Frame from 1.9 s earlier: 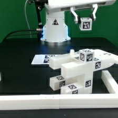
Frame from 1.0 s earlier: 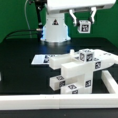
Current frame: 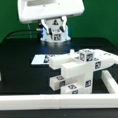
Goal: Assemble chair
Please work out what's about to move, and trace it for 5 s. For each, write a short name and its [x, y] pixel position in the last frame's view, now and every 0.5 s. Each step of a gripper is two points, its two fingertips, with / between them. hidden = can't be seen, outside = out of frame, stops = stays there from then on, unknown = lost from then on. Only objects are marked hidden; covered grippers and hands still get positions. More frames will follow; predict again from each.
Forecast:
white cube nut with markers: [57, 36] [71, 26] [64, 35] [60, 39] [61, 49] [65, 47] [69, 46] [69, 47] [70, 48] stops
white chair assembly: [81, 70] [81, 70] [81, 70] [81, 70] [81, 70] [81, 70] [81, 70] [80, 70] [78, 70] stops
gripper: [52, 34]/[60, 33] [65, 25]/[74, 24] [60, 34]/[69, 32] [55, 37]/[64, 36] [55, 47]/[64, 46] [65, 40]/[74, 40] [64, 44]/[73, 43] [68, 45]/[77, 44] [65, 47]/[74, 46] [64, 47]/[75, 47] [59, 48]/[80, 46]

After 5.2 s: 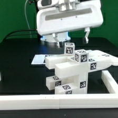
gripper: [63, 47]/[83, 44] [64, 47]/[85, 43] [64, 47]/[85, 44] [62, 50]/[82, 45] [63, 51]/[82, 46] [62, 51]/[80, 46] [65, 50]/[77, 47] [64, 50]/[77, 48] [62, 50]/[73, 50] [58, 50]/[78, 49] [60, 53]/[80, 50]

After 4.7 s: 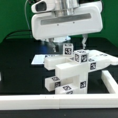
white cube nut with markers: [68, 50] [69, 49] [68, 50] [68, 50] [69, 50] [70, 50] [70, 50] [70, 50] [72, 51] stops
white chair assembly: [77, 70] [77, 70] [78, 71] [78, 71] [78, 71] [78, 71] [78, 71] [78, 71] [80, 72] stops
gripper: [58, 51]/[79, 48] [62, 52]/[79, 50] [65, 52]/[73, 52] [66, 52]/[72, 52] [62, 53]/[81, 51] [61, 54]/[82, 50] [62, 53]/[78, 50] [67, 52]/[74, 51] [68, 52]/[77, 52] [65, 53]/[79, 52] [66, 51]/[87, 48]

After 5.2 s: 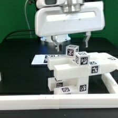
white cube nut with markers: [72, 51] [72, 51] [73, 51] [74, 51] [74, 52] [75, 52] [75, 52] [77, 52] [80, 52] [81, 52] [73, 52]
white chair assembly: [79, 73] [79, 73] [80, 73] [79, 73] [77, 73] [76, 73] [75, 73] [77, 73] [79, 74] [79, 74] [75, 74]
gripper: [63, 50]/[84, 48] [65, 52]/[79, 48] [70, 53]/[77, 50] [69, 53]/[76, 51] [70, 52]/[79, 52] [67, 53]/[83, 52] [68, 52]/[88, 49] [73, 51]/[95, 48] [70, 52]/[92, 50] [76, 51]/[86, 50] [70, 52]/[79, 51]

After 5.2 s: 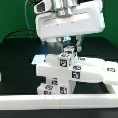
white cube nut with markers: [70, 53] [70, 53] [70, 53] [70, 53] [70, 53] [69, 53] [67, 53] [67, 53] [69, 53] stops
white chair assembly: [73, 74] [72, 74] [72, 74] [72, 74] [72, 74] [70, 74] [68, 74] [67, 73] [69, 74] stops
gripper: [67, 52]/[76, 51] [68, 52]/[76, 52] [68, 52]/[77, 52] [62, 51]/[82, 50] [59, 52]/[81, 49] [66, 55]/[80, 53] [63, 55]/[72, 54] [65, 54]/[72, 54] [70, 54]/[74, 55] [68, 54]/[78, 56] [63, 52]/[83, 52]

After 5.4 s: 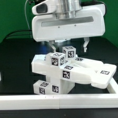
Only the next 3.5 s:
white chair assembly: [69, 74] [69, 74] [68, 74] [67, 74] [66, 75] [65, 75] stops
gripper: [60, 54]/[82, 52] [63, 53]/[77, 51] [64, 52]/[74, 52] [64, 52]/[73, 52] [69, 53]/[75, 53] [68, 52]/[76, 54] [62, 52]/[83, 52] [58, 42]/[80, 41]

